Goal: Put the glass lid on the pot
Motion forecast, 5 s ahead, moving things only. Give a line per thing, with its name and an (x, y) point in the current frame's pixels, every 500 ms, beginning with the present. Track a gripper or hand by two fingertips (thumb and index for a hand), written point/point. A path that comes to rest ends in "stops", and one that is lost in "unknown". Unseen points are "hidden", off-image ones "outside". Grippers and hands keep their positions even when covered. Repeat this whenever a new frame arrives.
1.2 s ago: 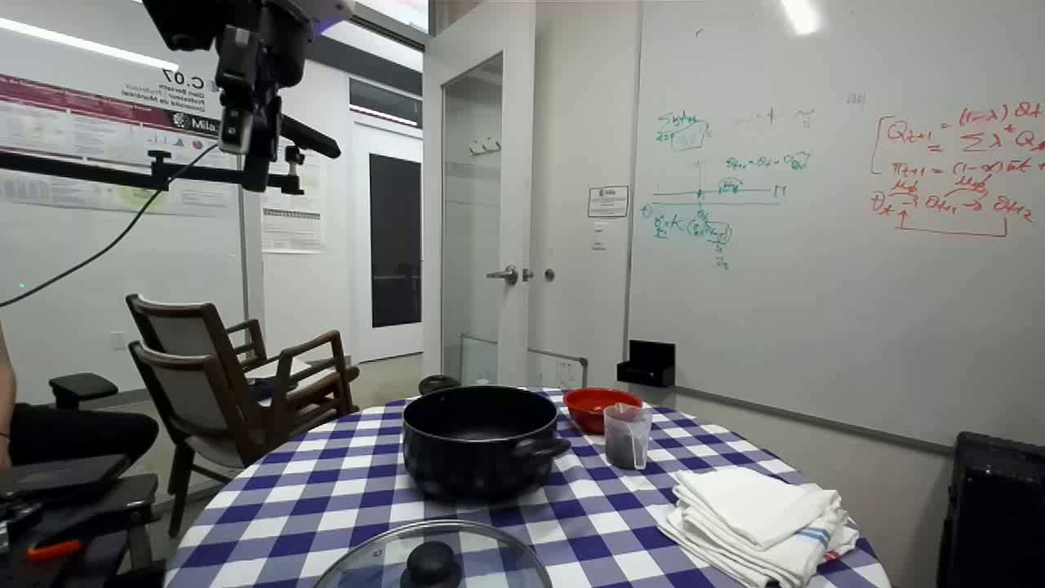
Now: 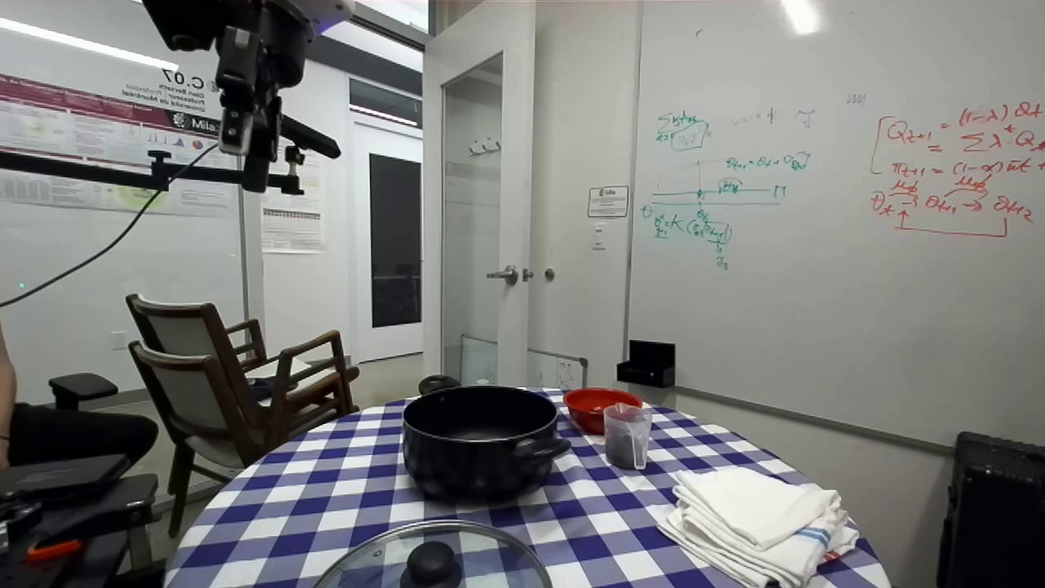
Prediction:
glass lid with black knob: (431, 581) (431, 581) (431, 581) (431, 581) (431, 581) (431, 581) (431, 581) (431, 581) (406, 579) (406, 491) (438, 341)
human hand: outside outside outside outside outside outside outside outside outside (3, 304)/(29, 309) (5, 326)/(44, 329)
gripper: (235, 152)/(256, 190) (295, 273)/(313, 283) (342, 424)/(366, 399) (361, 515)/(391, 470) (387, 564)/(418, 507) (408, 580)/(434, 520) outside/(431, 535) outside/(424, 555) outside/(419, 564) (374, 485)/(395, 470) (438, 287)/(432, 297)

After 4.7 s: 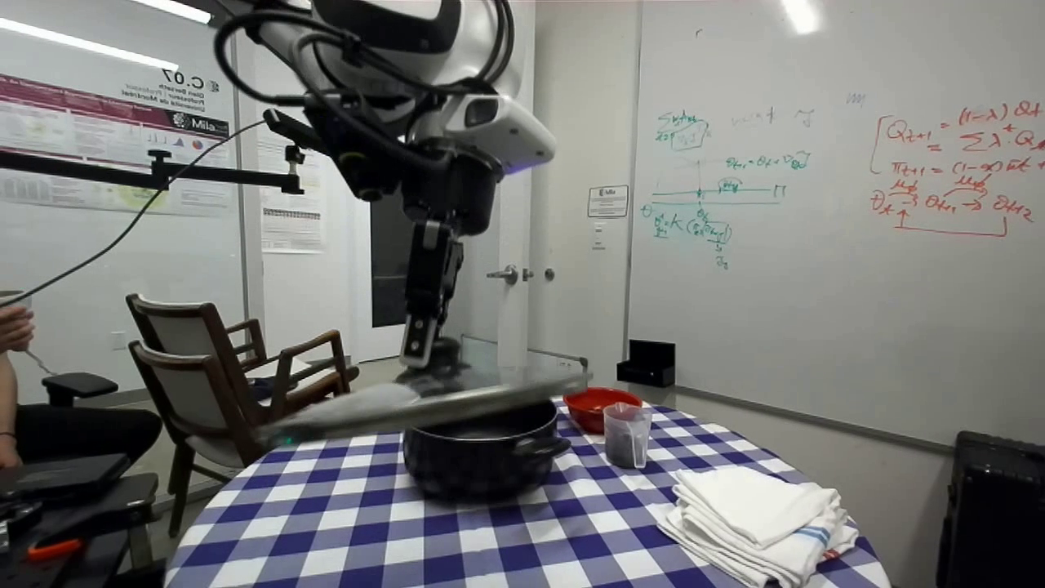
glass lid with black knob: (426, 405) (448, 286) (455, 292) (471, 336) (472, 364) (475, 378) (479, 389) (482, 398) stops
gray mug: (7, 314) (26, 347) (41, 394) (27, 415) (18, 431) (17, 437) (19, 441) stops
human hand: (3, 304)/(29, 309) (6, 345)/(57, 347) (15, 394)/(69, 395) (7, 412)/(57, 418) (4, 428)/(46, 438) (4, 433)/(45, 445) (4, 438)/(45, 451) stops
gripper: (416, 367)/(422, 369) (445, 258)/(434, 268) (446, 269)/(432, 275) (471, 319)/(456, 321) (473, 346)/(457, 345) (469, 367)/(453, 365) (478, 375)/(462, 372) stops

